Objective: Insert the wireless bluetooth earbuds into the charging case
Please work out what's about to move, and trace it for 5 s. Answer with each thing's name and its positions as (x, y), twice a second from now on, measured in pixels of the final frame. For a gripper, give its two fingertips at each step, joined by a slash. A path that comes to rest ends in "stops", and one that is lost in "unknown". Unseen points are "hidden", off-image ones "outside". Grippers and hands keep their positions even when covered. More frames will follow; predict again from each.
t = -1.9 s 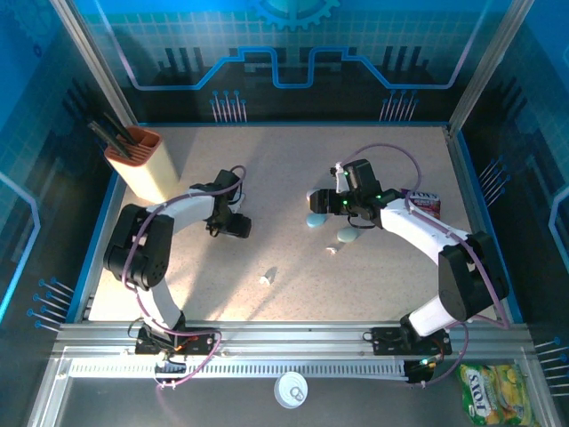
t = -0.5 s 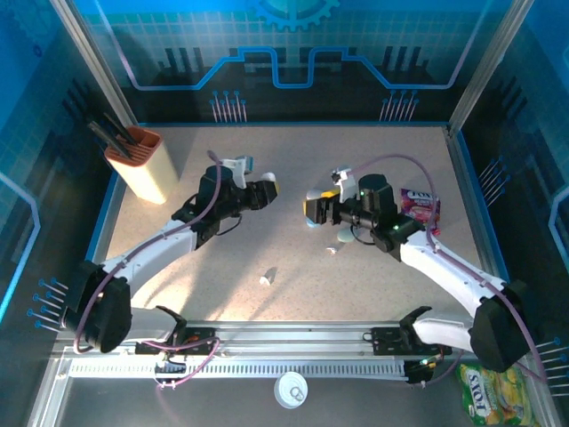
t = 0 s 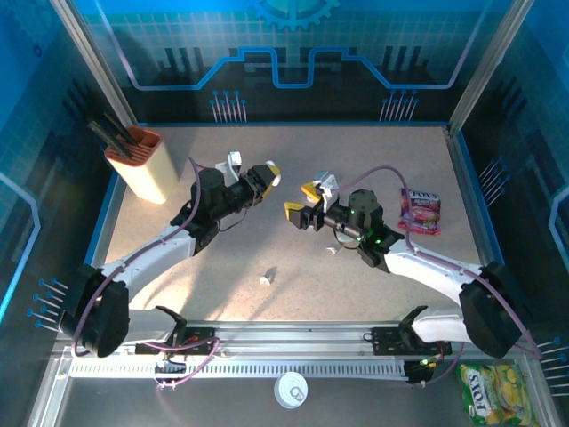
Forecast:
white earbud charging case: (272, 173) (273, 173) (274, 173) (283, 173) (304, 185) (302, 204) (298, 210) (299, 214) (297, 211) (292, 214) (287, 222)
robot's left gripper: (274, 179)/(278, 172) (276, 179)/(279, 171) (276, 179)/(279, 171) (272, 182)/(280, 170) (276, 185)/(287, 200) (293, 209)/(295, 230) (298, 218)/(298, 233) (298, 220)/(298, 226) (297, 216)/(298, 220) (295, 218)/(296, 222) (286, 227)/(288, 231)
robot's right gripper: (287, 204)/(303, 189) (276, 192)/(290, 177) (273, 181)/(278, 176) (283, 180)/(286, 176) (309, 195)/(311, 192) (308, 213)/(309, 209) (304, 218)/(304, 214) (305, 224)/(304, 219) (302, 216)/(305, 198) (304, 197)/(312, 184) (321, 195)/(338, 188)

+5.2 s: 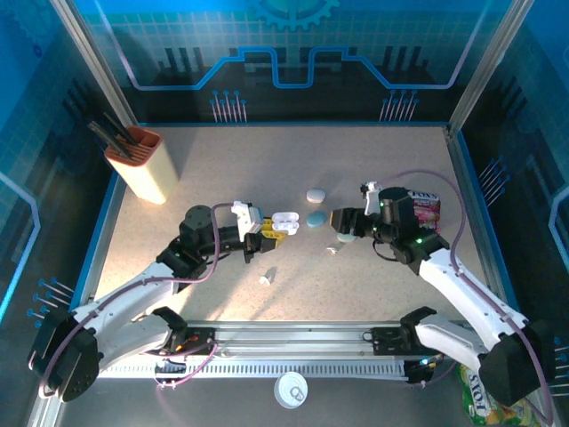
robot's right gripper: (334, 214)/(352, 214) (329, 242)/(346, 248) (322, 244)/(339, 251) (315, 238)/(329, 243) (312, 228)/(325, 228) (319, 237)/(330, 233) (323, 246)/(334, 241) (325, 246)/(340, 241) (326, 246)/(337, 245) (325, 247)/(331, 247) (327, 243)/(332, 243)

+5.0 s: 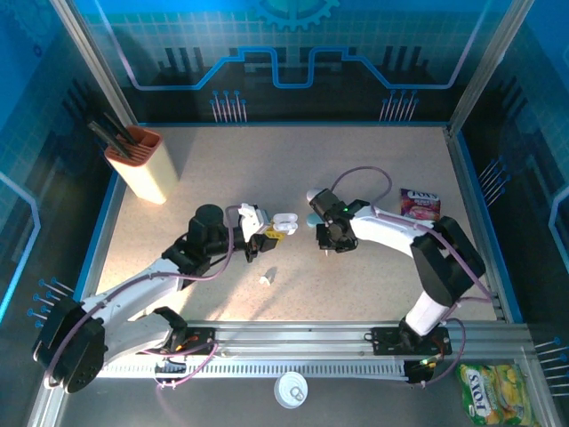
white earbud charging case: (285, 223) (284, 222) (283, 221) (284, 219) (288, 216) (293, 213) (296, 210) (294, 207) (294, 204) (295, 202) (296, 200)
white wireless earbud: (326, 251) (325, 249) (326, 248) (325, 245) (324, 232) (322, 218) (315, 209) (300, 207) (291, 205) stops
robot's left gripper: (282, 229)/(284, 233) (282, 229)/(284, 233) (281, 227)/(283, 231) (280, 226)/(282, 230) (281, 226)/(283, 230) (291, 223)/(293, 227) (294, 217)/(297, 220) (296, 216)/(298, 220) (296, 213)/(299, 216) (296, 211)/(299, 214) (297, 208)/(299, 211)
robot's right gripper: (327, 244)/(332, 244) (327, 243)/(333, 244) (322, 238)/(333, 239) (325, 245)/(332, 245) (327, 242)/(333, 243) (328, 221)/(332, 221) (316, 202)/(320, 201) (297, 196)/(301, 194) (293, 195)/(296, 193) (293, 199)/(296, 197) (294, 196)/(303, 192)

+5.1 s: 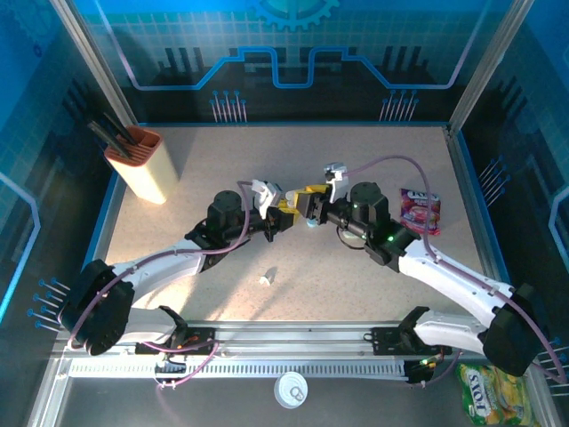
white earbud charging case: (296, 199) (296, 199) (296, 199) (296, 199) (295, 200) (294, 203) (293, 208) (292, 213) stops
white wireless earbud: (294, 201) (297, 196) (296, 197) (296, 198) (294, 201) (291, 205) (287, 209) (285, 212) (286, 213) (288, 215) (292, 218)
robot's left gripper: (297, 208)/(299, 211) (297, 208)/(299, 211) (296, 209)/(299, 212) (296, 208)/(298, 211) (295, 207)/(297, 211) (294, 213)/(297, 218) (294, 213)/(297, 218) (295, 214)/(297, 219) (295, 216)/(297, 221) stops
robot's right gripper: (297, 194)/(306, 190) (302, 198)/(306, 197) (298, 200)/(302, 198) (299, 198)/(303, 196) (301, 195)/(306, 193) (292, 202)/(295, 200) (292, 205)/(296, 203) (288, 208)/(293, 205) (290, 212)/(295, 210) (292, 213)/(295, 212) (297, 209)/(299, 208)

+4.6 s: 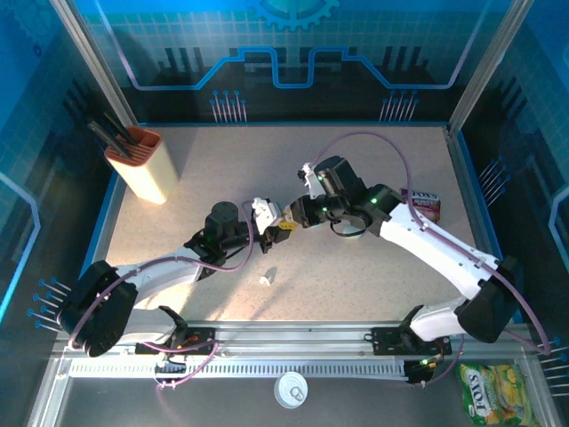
white earbud charging case: (293, 215) (294, 215) (295, 216) (292, 212) (288, 207) (285, 207) (285, 208) (285, 208) (284, 207) stops
white wireless earbud: (288, 215) (293, 219) (365, 247) (376, 246) (388, 244) (388, 244) (385, 243) (382, 243) stops
robot's left gripper: (294, 219)/(296, 223) (293, 220)/(295, 225) (293, 221)/(295, 226) (287, 211)/(290, 215) (287, 212)/(289, 216) (283, 214)/(286, 218) (283, 215)/(285, 219) (283, 215)/(285, 219) (282, 214)/(284, 218) stops
robot's right gripper: (294, 212)/(296, 211) (298, 208)/(300, 208) (304, 211)/(314, 210) (358, 214)/(374, 218) (375, 230)/(390, 238) (383, 234)/(392, 239) (381, 233)/(391, 240) (380, 237)/(387, 243) (378, 228)/(386, 233) (380, 224)/(391, 227) (378, 238)/(386, 239)

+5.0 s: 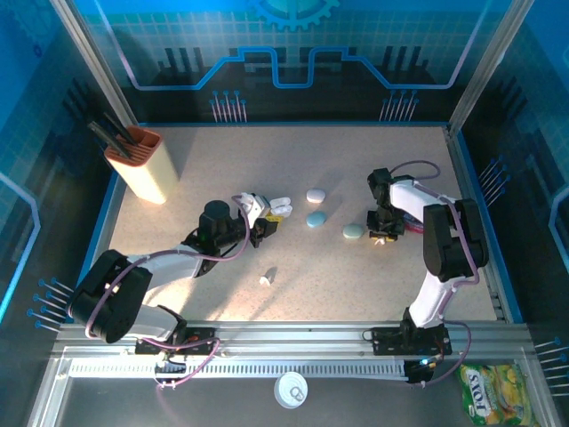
white earbud charging case: (280, 207) (281, 208) (281, 209) (281, 209) (281, 209) (290, 206) (301, 214) (301, 220) (300, 221) (300, 222) (297, 218)
white wireless earbud: (380, 241) (381, 247) (381, 247) (381, 247) (382, 243) hidden hidden (303, 217) (303, 219) (304, 222) (300, 219)
robot's left gripper: (278, 213)/(281, 217) (279, 214)/(281, 218) (279, 216)/(282, 219) (279, 216)/(282, 219) (279, 216)/(282, 219) (288, 213)/(290, 217) (299, 221)/(300, 225) (300, 226)/(300, 231) stops
robot's right gripper: (378, 238)/(386, 239) (375, 239)/(382, 240) (376, 242)/(386, 242) (377, 245)/(384, 244) (378, 240)/(383, 240) (352, 208)/(356, 209) (323, 206)/(326, 205) (304, 212)/(307, 210) (305, 216)/(307, 214) (307, 221)/(309, 219) (306, 225)/(308, 223)

